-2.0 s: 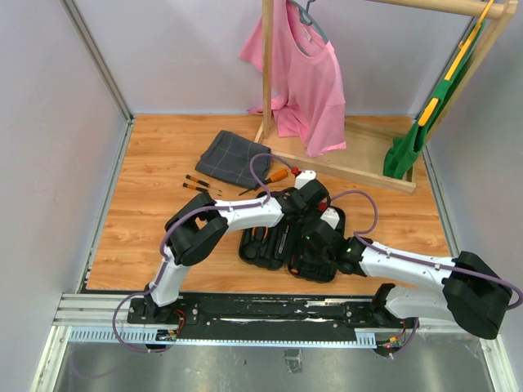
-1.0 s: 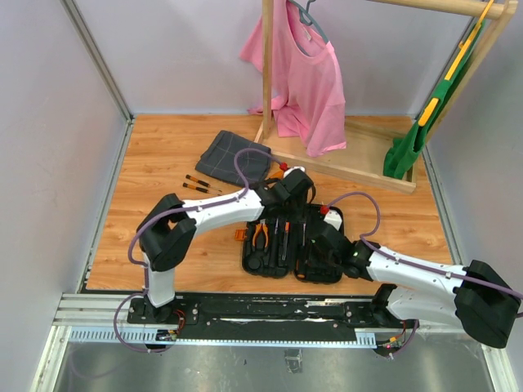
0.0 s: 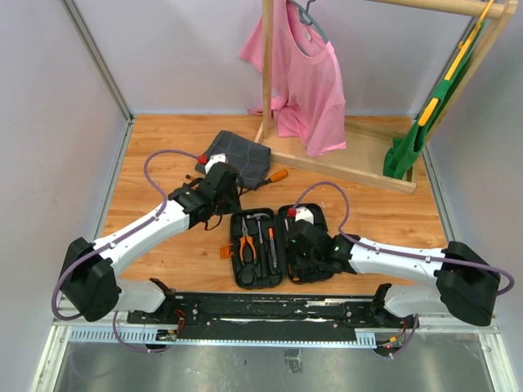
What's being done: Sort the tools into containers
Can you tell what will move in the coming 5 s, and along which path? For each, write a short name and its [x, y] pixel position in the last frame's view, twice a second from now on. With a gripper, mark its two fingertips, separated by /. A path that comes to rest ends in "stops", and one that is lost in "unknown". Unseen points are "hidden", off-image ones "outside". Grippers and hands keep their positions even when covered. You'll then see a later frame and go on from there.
large orange-handled screwdriver: [266, 181] [266, 181] [266, 181] [266, 181] [266, 181] [266, 181] [267, 184] [270, 189] [273, 194] [273, 181] [285, 183]
robot's left gripper: [228, 205]/[239, 203] [216, 205]/[228, 204] [209, 200]/[222, 199] [194, 196]/[210, 196] [196, 201]/[212, 201] [196, 201]/[212, 201] [196, 201]/[213, 201] [197, 201]/[213, 202] [198, 202]/[214, 202] [196, 200]/[213, 200] [208, 192]/[225, 195]
robot's right gripper: [291, 261]/[296, 260] [297, 258]/[307, 255] [298, 223]/[310, 217] [288, 190]/[303, 191] [275, 170]/[289, 177] [273, 169]/[287, 177] [273, 175]/[286, 183] [277, 173]/[285, 179] [283, 181]/[289, 185] [286, 168]/[291, 172] [296, 167]/[302, 169]

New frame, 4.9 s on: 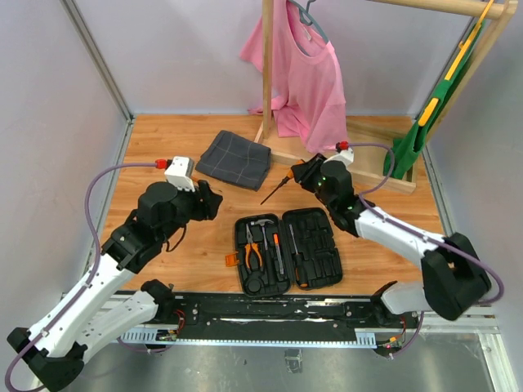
large orange-handled screwdriver: [284, 181] [298, 193] [303, 212] [301, 216] [300, 216] [296, 218] [289, 214] [289, 214] [290, 215] [296, 215] [314, 220]
robot's left gripper: [204, 193]/[221, 196] [241, 194]/[257, 201] [280, 212]/[292, 222] [292, 227]/[297, 234] [294, 230]/[294, 231] [288, 233]/[288, 233] [285, 229]/[285, 229] [286, 230]/[286, 230] [285, 229]/[286, 230] [278, 224]/[290, 232] [252, 213]/[268, 217]
robot's right gripper: [294, 167]/[300, 169] [305, 181]/[310, 182] [311, 199]/[315, 199] [308, 203]/[312, 203] [308, 204]/[312, 204] [310, 205]/[320, 205] [298, 213]/[307, 211] [286, 209]/[292, 207] [287, 208]/[290, 207] [291, 209]/[296, 208] [311, 214]/[317, 213]

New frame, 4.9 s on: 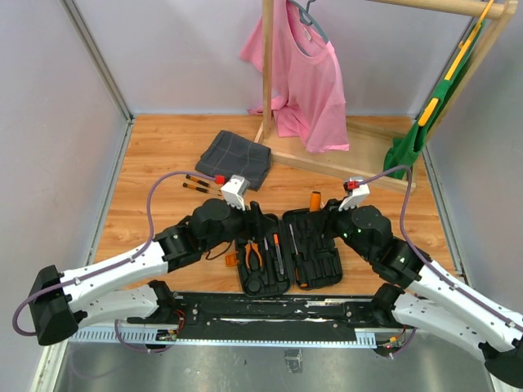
large orange-handled screwdriver: [315, 218] [310, 232] [305, 238] stops
robot's left gripper: [259, 215]/[274, 221] [210, 194]/[228, 193] [202, 196]/[221, 196] [202, 196]/[221, 196] [202, 196]/[221, 197] [202, 196]/[221, 197] [203, 197]/[221, 197] [203, 197]/[222, 198] [203, 197]/[222, 198] [207, 199]/[222, 200] [247, 203]/[260, 205]
robot's right gripper: [309, 213]/[314, 212] [306, 226]/[312, 224] [300, 231]/[306, 229] [299, 231]/[305, 230] [299, 232]/[305, 231] [297, 231]/[307, 229] [298, 226]/[309, 224] [301, 230]/[309, 228] [303, 233]/[306, 232] [301, 229]/[309, 228] [312, 241]/[321, 239]

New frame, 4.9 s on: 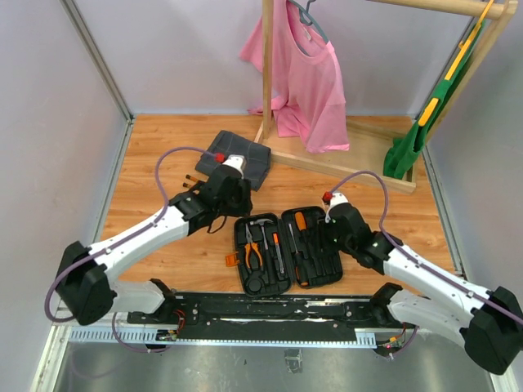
robot's left gripper: [239, 204]/[252, 206] [292, 214]/[304, 216] [296, 220]/[308, 221] [297, 218]/[306, 219] stops
robot's right gripper: [312, 240]/[320, 238] [315, 244]/[324, 243] [317, 243]/[325, 243] [317, 244]/[325, 244] [318, 247]/[325, 247] [314, 252]/[316, 252] [312, 257]/[314, 257] [311, 256]/[313, 256] [311, 259]/[311, 259] stops

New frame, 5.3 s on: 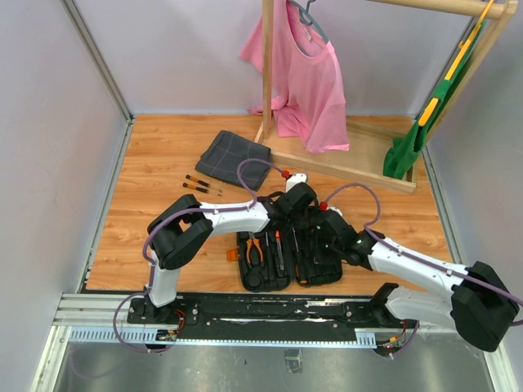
robot's left gripper: [301, 219]/[306, 220] [295, 214]/[306, 216] [261, 192]/[275, 193] [207, 194]/[222, 190] [191, 204]/[205, 197] [191, 204]/[204, 196] [189, 199]/[199, 192] [189, 192]/[197, 185] [188, 194]/[195, 187] [187, 191]/[194, 185] [187, 189]/[194, 183]
robot's right gripper: [313, 258]/[313, 258] [320, 243]/[331, 242] [333, 239]/[349, 239] [331, 232]/[349, 236] [320, 237]/[335, 239] [313, 241]/[326, 243] [320, 242]/[335, 244] [321, 242]/[337, 245] [321, 242]/[337, 245] [321, 245]/[336, 248] [321, 247]/[336, 250]

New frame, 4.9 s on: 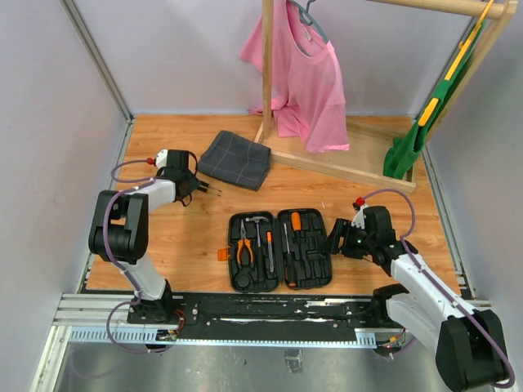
small precision screwdriver: [200, 189] [200, 189] [200, 189] [197, 195] [195, 200] [193, 203] [191, 207] [196, 213] [225, 209] [258, 211] [276, 217]
robot's left gripper: [187, 190]/[194, 183] [187, 187]/[194, 181] [186, 188]/[191, 184] [185, 190]/[188, 188] [184, 197]/[186, 196] [184, 199]/[188, 196] [186, 198]/[189, 196] [187, 207]/[189, 205] [225, 200]/[227, 200] [261, 203]/[263, 203] [279, 209]/[281, 209]
robot's right gripper: [321, 247]/[336, 250] [321, 248]/[336, 251] [321, 247]/[336, 251] [321, 249]/[336, 252] [319, 248]/[335, 251] [319, 248]/[334, 251] [319, 248]/[335, 251] [320, 245]/[335, 248] [321, 235]/[336, 236] [296, 243]/[308, 238] [282, 235]/[291, 231]

